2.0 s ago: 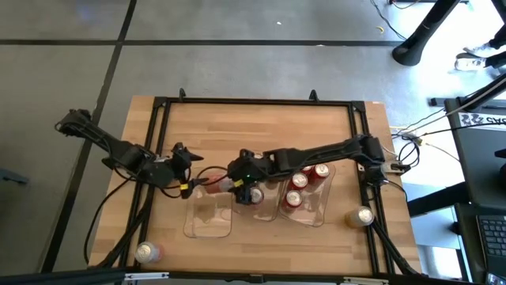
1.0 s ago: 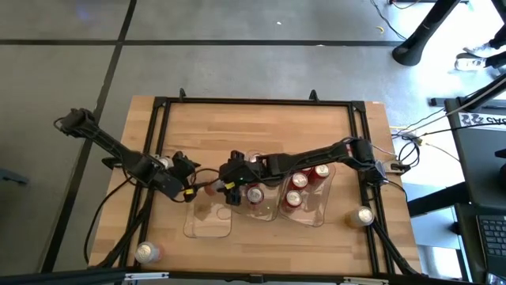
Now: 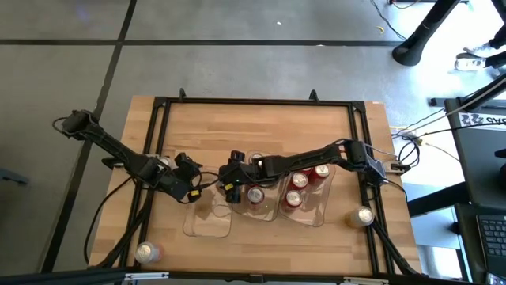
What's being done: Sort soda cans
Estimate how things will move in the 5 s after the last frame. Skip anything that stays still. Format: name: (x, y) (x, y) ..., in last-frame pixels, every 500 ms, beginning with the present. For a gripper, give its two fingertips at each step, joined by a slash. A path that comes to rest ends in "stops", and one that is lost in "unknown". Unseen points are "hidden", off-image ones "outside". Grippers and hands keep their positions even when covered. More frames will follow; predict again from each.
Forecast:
robot's right gripper: (220, 183)/(223, 169) (220, 184)/(223, 166) (218, 184)/(220, 166) (235, 193)/(238, 173) (267, 205)/(274, 186) (275, 224)/(279, 203) (303, 229)/(307, 209) (341, 218)/(349, 200) (335, 218)/(346, 201) (359, 228)/(369, 209) (354, 223)/(364, 205)

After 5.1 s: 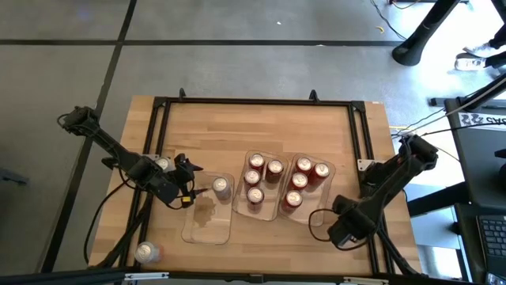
silver and orange can: hidden hidden hidden hidden hidden hidden (300, 234) (272, 220) (238, 203) (228, 199) (225, 201)
robot's left gripper: (204, 170)/(208, 189) (204, 170)/(208, 189) (204, 170)/(208, 189) (204, 170)/(208, 189) (204, 170)/(208, 189) (204, 171)/(207, 190) (204, 171)/(207, 190) (207, 173)/(208, 194) (209, 179)/(210, 196) (213, 183)/(214, 194) (214, 194)/(215, 200)
robot's right gripper: (357, 223)/(366, 205) (358, 225)/(367, 207) (359, 232)/(368, 214) (360, 235)/(369, 217) (365, 236)/(372, 222) (359, 250)/(369, 236) (327, 252)/(336, 239) (277, 229)/(281, 212) (243, 211)/(246, 194) (233, 205)/(236, 188) (230, 205)/(233, 188)

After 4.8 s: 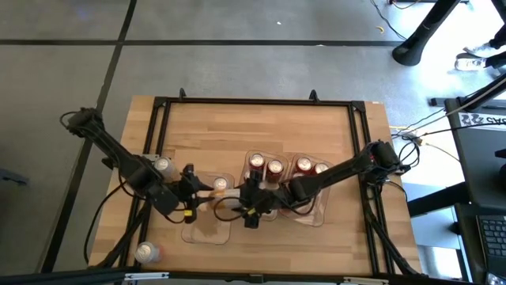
robot's left gripper: (215, 190)/(215, 197) (212, 197)/(213, 203) (210, 200)/(211, 205) (207, 201)/(208, 207) (196, 192)/(197, 197) (196, 190)/(196, 195) (196, 190)/(196, 196) (196, 190)/(197, 195) (200, 185)/(200, 193) (211, 166)/(211, 176) (203, 149)/(207, 170)
robot's right gripper: (231, 204)/(234, 187) (226, 206)/(229, 189) (219, 208)/(221, 191) (217, 208)/(219, 191) (217, 212)/(218, 196) (220, 210)/(221, 194) (220, 212)/(222, 192) (227, 214)/(228, 193) (245, 228)/(244, 206) (260, 237)/(262, 216) (267, 241)/(271, 220)

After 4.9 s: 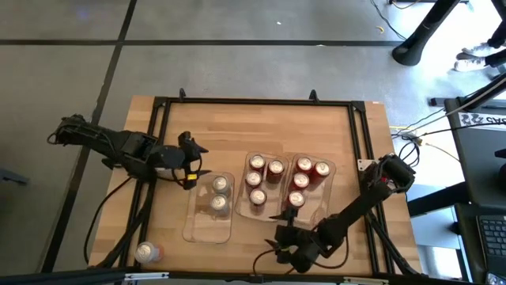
silver and orange can: hidden (167, 169) (167, 169) hidden hidden hidden (173, 172) (183, 182) (193, 189) (201, 191) (205, 192)
robot's left gripper: (209, 152)/(212, 170) (183, 151)/(190, 170) (163, 151)/(170, 169) (156, 156)/(161, 174) (163, 158)/(166, 175) (164, 159)/(166, 173) (164, 154)/(168, 169) (172, 166)/(173, 181) (189, 176)/(189, 192) (198, 173)/(198, 189) (203, 176)/(203, 192)

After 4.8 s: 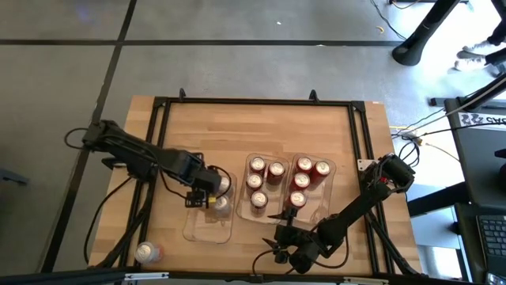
robot's left gripper: (202, 175)/(201, 191) (202, 177)/(202, 193) (199, 173)/(199, 192) (190, 183)/(188, 204) (192, 203)/(187, 227) (167, 214)/(169, 237) (143, 228)/(147, 252) (144, 240)/(147, 264) (143, 241)/(147, 265) (142, 239)/(148, 262) (142, 240)/(148, 260)

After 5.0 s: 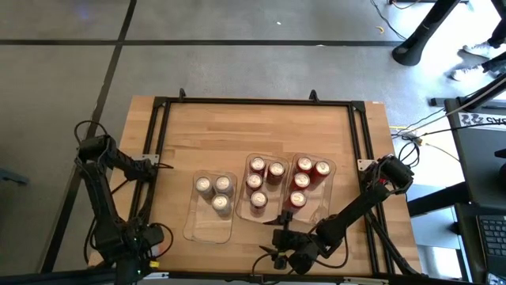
silver and pink can: (149, 253) hidden hidden hidden hidden hidden hidden hidden (206, 204) stops
robot's left gripper: (142, 240)/(148, 260) (144, 240)/(148, 257) (157, 221)/(161, 239) (184, 201)/(187, 219) (196, 192)/(197, 209) (201, 194)/(202, 210) (203, 193)/(203, 209) (202, 191)/(203, 211) (203, 195)/(203, 218) (202, 251)/(198, 270) (207, 267)/(206, 270)

